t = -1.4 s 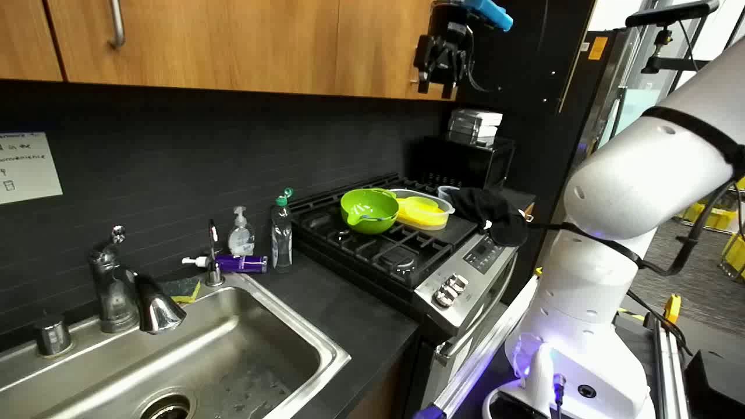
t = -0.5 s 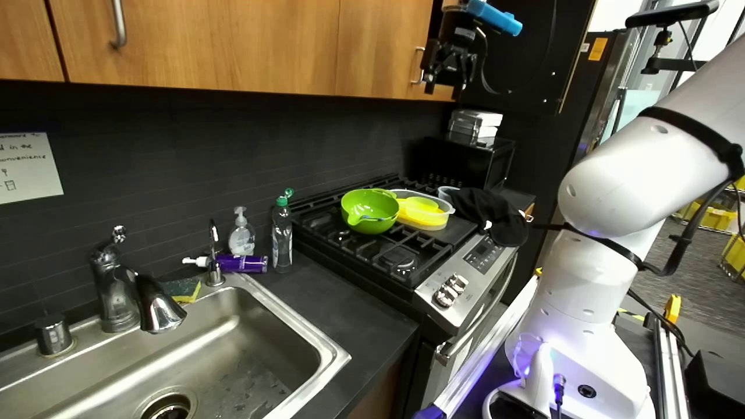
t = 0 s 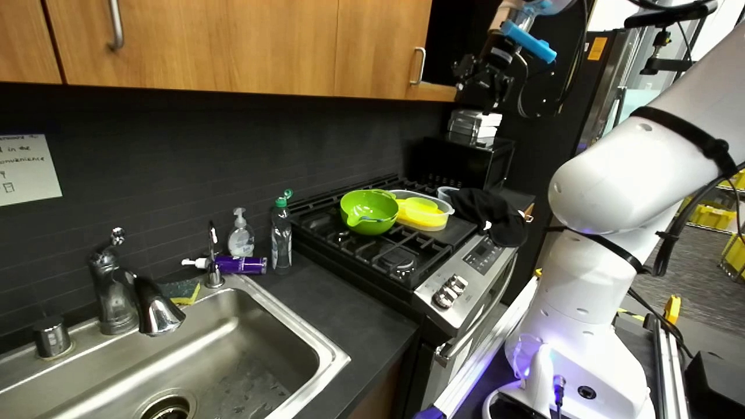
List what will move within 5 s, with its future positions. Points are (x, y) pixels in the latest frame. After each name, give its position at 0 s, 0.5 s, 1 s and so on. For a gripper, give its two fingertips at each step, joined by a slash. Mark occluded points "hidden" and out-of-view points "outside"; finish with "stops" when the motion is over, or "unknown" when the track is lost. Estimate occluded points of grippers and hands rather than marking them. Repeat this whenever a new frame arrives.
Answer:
gripper: (483, 116)/(457, 103) (480, 139)/(454, 127) (491, 145)/(464, 132) (503, 147)/(476, 134) (496, 151)/(470, 138) (500, 135)/(478, 119) (497, 124)/(480, 109) (457, 93)/(444, 86) (452, 86)/(447, 83) (472, 89)/(473, 84) (462, 104)/(462, 102)

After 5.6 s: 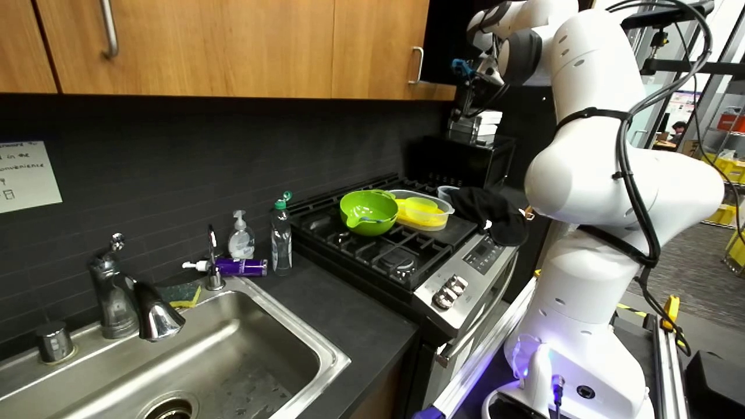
gripper: (454, 119)/(456, 121) (462, 130)/(467, 133) (462, 131)/(468, 135) (473, 147)/(486, 149) (468, 161)/(486, 164) (473, 176)/(493, 180) (478, 184)/(498, 188) (474, 184)/(494, 187) (471, 185)/(490, 188) stops

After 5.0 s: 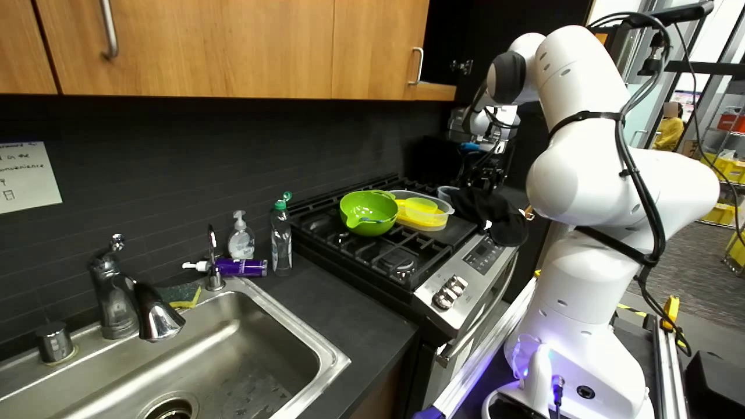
black cloth: (490, 214) (490, 214) (490, 214) (490, 214) (490, 214) (493, 213) (499, 211) (507, 207) (513, 201) (518, 193) (524, 185)
gripper: (471, 191)/(490, 193) (468, 191)/(486, 193) (465, 195)/(484, 196) (465, 197)/(481, 198) (468, 199)/(474, 199) (478, 196)/(478, 196) (499, 186)/(499, 186) (525, 174)/(525, 174) (544, 162)/(545, 162) (544, 136)/(545, 136) (559, 122)/(560, 122)

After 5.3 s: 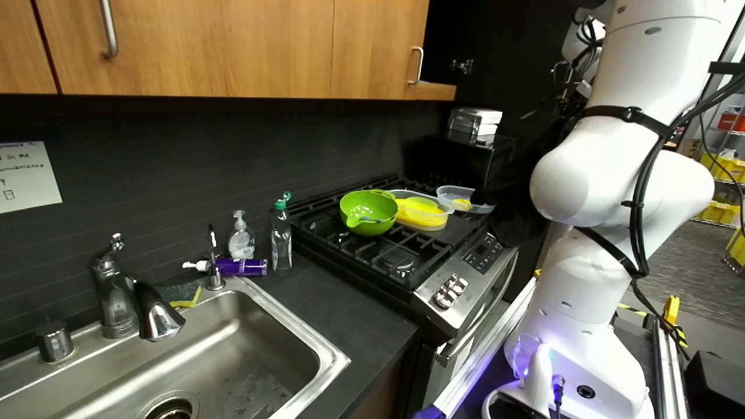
black cloth: (529, 179) (527, 172) (526, 162) (523, 145) (514, 125) (486, 115) (482, 114) (489, 98) (491, 72) (488, 50) (464, 42)
gripper: (563, 121)/(564, 121) (553, 114)/(553, 114) (538, 97)/(539, 97) (543, 78)/(543, 78) (539, 51)/(539, 50) (505, 29)/(505, 28) (506, 30)/(507, 29) (512, 7)/(512, 6) outside outside outside

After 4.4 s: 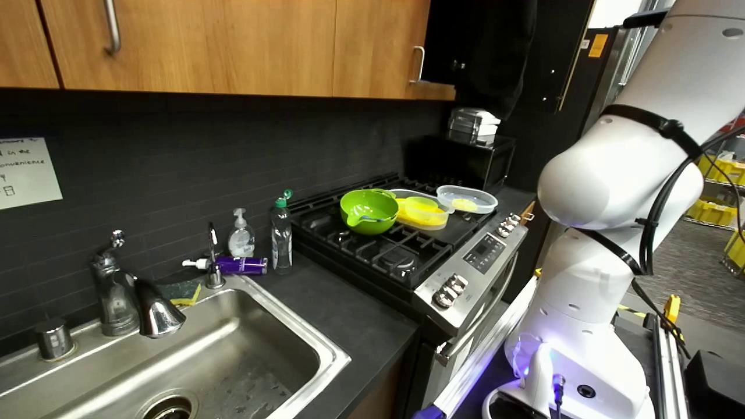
black cloth: (492, 51) (469, 43) (446, 36) (427, 39) (415, 47) stops

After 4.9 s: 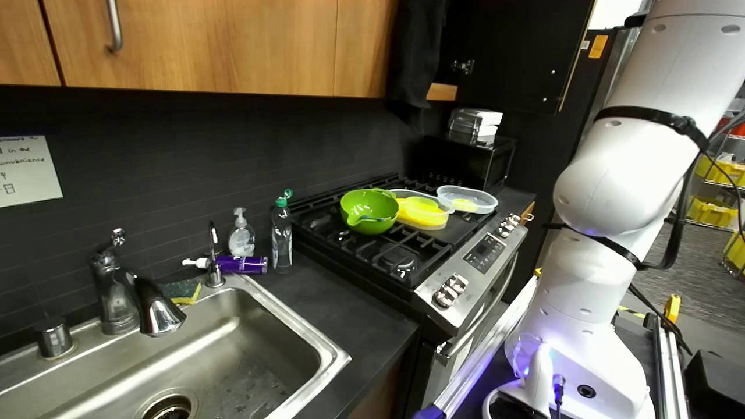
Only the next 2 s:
black cloth: (416, 51) (424, 51) (433, 51) stops

